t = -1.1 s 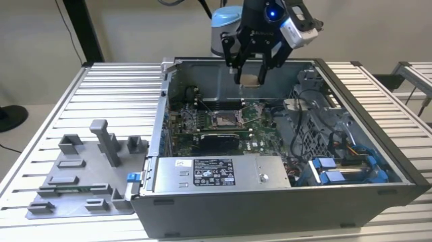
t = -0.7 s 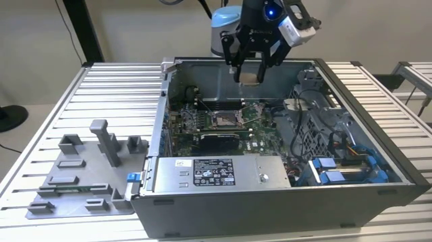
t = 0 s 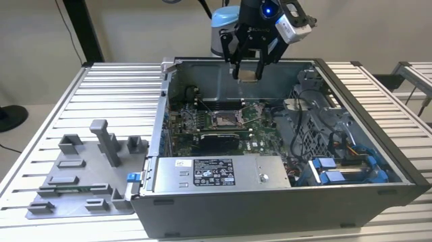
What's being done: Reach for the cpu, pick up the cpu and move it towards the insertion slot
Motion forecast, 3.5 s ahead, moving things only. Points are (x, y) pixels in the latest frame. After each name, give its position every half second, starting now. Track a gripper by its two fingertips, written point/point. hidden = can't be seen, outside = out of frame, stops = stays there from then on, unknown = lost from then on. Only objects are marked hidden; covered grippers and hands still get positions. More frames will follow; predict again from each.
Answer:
square silver CPU chip: (247, 77) (246, 76) (245, 75) (243, 73) (241, 72) stops
robot gripper: (236, 78)/(259, 79) (235, 78)/(257, 79) (234, 77)/(256, 78) (232, 75)/(254, 76) (230, 74)/(251, 75) (227, 73)/(248, 74) stops

